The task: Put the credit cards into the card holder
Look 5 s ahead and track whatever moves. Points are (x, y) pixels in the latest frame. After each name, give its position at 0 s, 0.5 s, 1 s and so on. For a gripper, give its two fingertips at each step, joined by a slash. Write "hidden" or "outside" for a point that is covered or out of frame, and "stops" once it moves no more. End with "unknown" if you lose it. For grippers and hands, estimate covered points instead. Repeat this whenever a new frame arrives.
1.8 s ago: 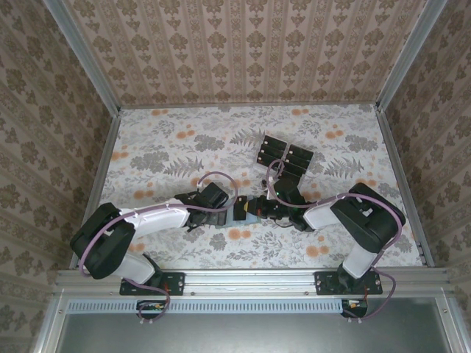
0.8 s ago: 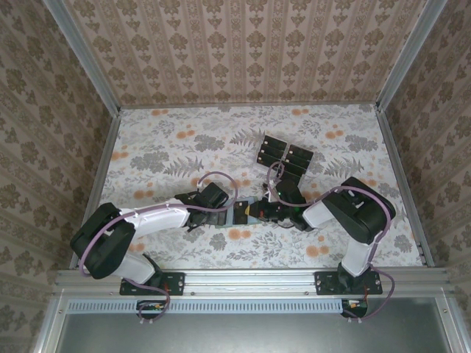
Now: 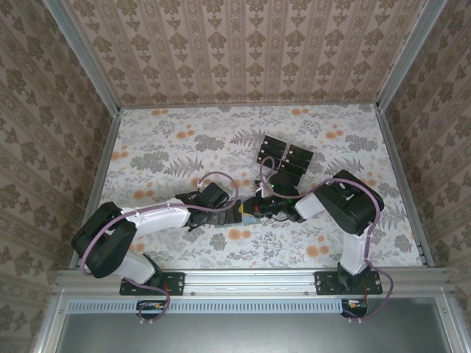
black credit card: (235, 211) (234, 211) (236, 211) (237, 211) (237, 211) (232, 211) (228, 211) stops
robot's left gripper: (194, 210)/(219, 214) (193, 209)/(218, 211) (184, 201)/(210, 200) (183, 205)/(209, 205) (185, 210)/(210, 212) (186, 210)/(211, 212) (187, 210)/(212, 212) (181, 206)/(207, 206) (180, 203)/(206, 204) (180, 209)/(205, 210) (181, 210)/(206, 212)
robot's right gripper: (239, 210)/(240, 211) (237, 205)/(244, 209) (244, 206)/(251, 207) (250, 209)/(252, 209) (247, 208)/(248, 208) (241, 207)/(242, 207) (233, 207)/(234, 207) (247, 209)/(249, 209) (240, 209)/(242, 209) (237, 211)/(239, 211) (236, 212)/(238, 212)

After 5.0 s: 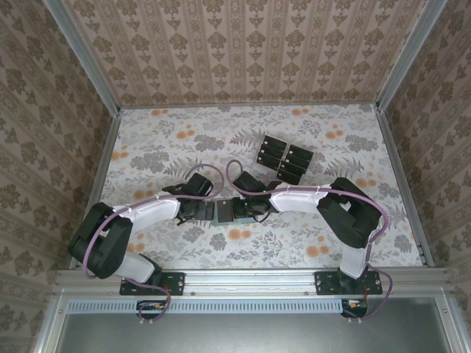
robot's left gripper: (181, 210)/(206, 212) (181, 210)/(207, 212) (181, 210)/(207, 212) (182, 210)/(207, 212) (181, 210)/(207, 212) (176, 204)/(202, 204) (179, 203)/(206, 203) (183, 203)/(208, 204) (191, 202)/(216, 204) (196, 209)/(221, 212) (206, 209)/(231, 214)
robot's right gripper: (236, 212)/(238, 212) (235, 207)/(236, 207) (235, 210)/(235, 210) (231, 211)/(231, 211) (229, 211)/(230, 211) (232, 200)/(242, 198) (234, 203)/(245, 200) (235, 205)/(246, 203) (229, 203)/(240, 203) stops

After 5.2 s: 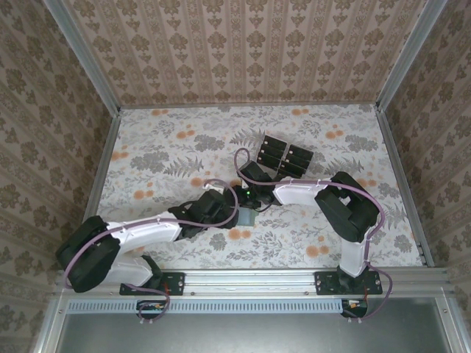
robot's left gripper: (209, 208)/(233, 213) (208, 206)/(233, 211) (205, 207)/(230, 212) (204, 208)/(229, 213) (203, 209)/(228, 214) (203, 209)/(227, 214) (203, 206)/(228, 211) (204, 204)/(229, 209) (205, 203)/(230, 208) (194, 208)/(220, 213) (184, 214)/(209, 221)
robot's right gripper: (227, 202)/(239, 203) (226, 202)/(238, 204) (229, 200)/(241, 202) (232, 206)/(244, 209) (227, 205)/(239, 208) (227, 205)/(239, 209) (233, 200)/(246, 203) (232, 196)/(244, 199) (235, 194)/(248, 196) (229, 208)/(242, 209) (222, 216)/(235, 217)

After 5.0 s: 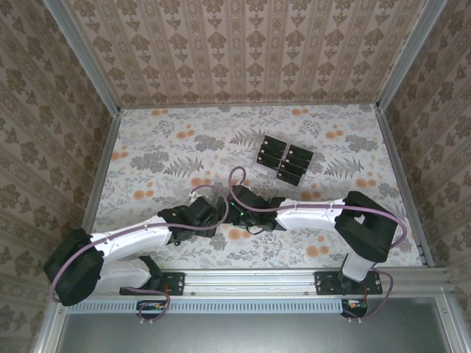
light blue-green card holder: (233, 210) (237, 208) stops
black credit card: (223, 208) (227, 207) (229, 204) (230, 204) (230, 204) (232, 204) (231, 204) (231, 204) hidden hidden hidden
robot's left gripper: (184, 214)/(209, 221) (188, 204)/(214, 207) (188, 203)/(215, 206) (190, 201)/(216, 204) (191, 201)/(217, 203) (192, 200)/(218, 203) (198, 202)/(224, 206) (207, 204)/(232, 210) stops
robot's right gripper: (222, 216)/(235, 217) (232, 221)/(244, 223) (238, 213)/(250, 213) (240, 199)/(253, 200) (241, 196)/(254, 197) (243, 199)/(256, 200) (234, 197)/(247, 199) (233, 197)/(245, 199) (233, 196)/(245, 199) (233, 196)/(245, 199) (235, 190)/(247, 194)

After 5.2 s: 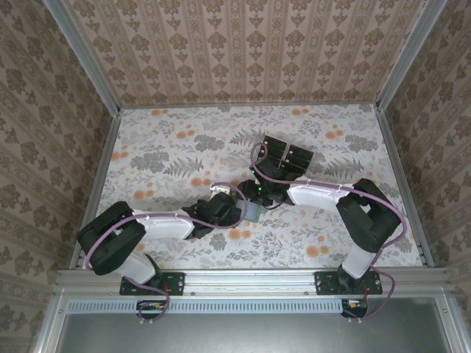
robot's left gripper: (210, 205)/(235, 211) (210, 205)/(235, 211) (209, 199)/(234, 204) (195, 195)/(221, 197) (186, 199)/(213, 199) (185, 192)/(210, 191) (200, 177)/(225, 178) (202, 178)/(226, 181) (195, 174)/(220, 175) (186, 181)/(212, 180) (184, 183)/(210, 182)
robot's right gripper: (239, 194)/(251, 198) (241, 199)/(253, 203) (234, 195)/(246, 199) (217, 193)/(229, 195) (214, 193)/(227, 194) (235, 198)/(248, 199) (253, 210)/(267, 210) (253, 207)/(266, 206) (246, 181)/(260, 180) (274, 171)/(285, 166) (283, 174)/(292, 168)

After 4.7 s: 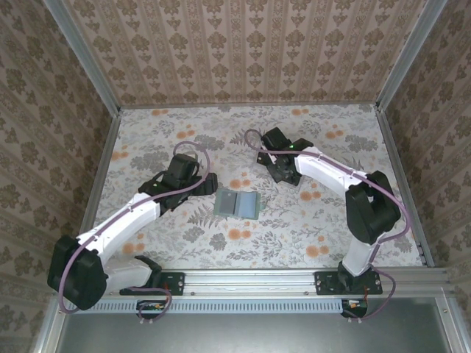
black credit card: (268, 160) (268, 160) (268, 160) (268, 160) (268, 160) (268, 160) (268, 160) (268, 160) hidden hidden (260, 177)
robot's left gripper: (185, 181)/(211, 180) (184, 185)/(209, 184) (183, 187)/(209, 185) (183, 187)/(209, 185) (183, 187)/(208, 186) (183, 187)/(209, 186) (184, 187)/(209, 186) (184, 186)/(210, 184) (185, 185)/(210, 184) (185, 185)/(211, 183) (182, 191)/(208, 190)
robot's right gripper: (278, 174)/(288, 168) (284, 176)/(293, 169) (285, 176)/(293, 170) (289, 178)/(295, 173) (289, 178)/(294, 173) (289, 177)/(294, 173) (288, 177)/(294, 172) (289, 175)/(292, 173) (287, 175)/(288, 175) (283, 163)/(283, 163) (263, 179)/(263, 179)

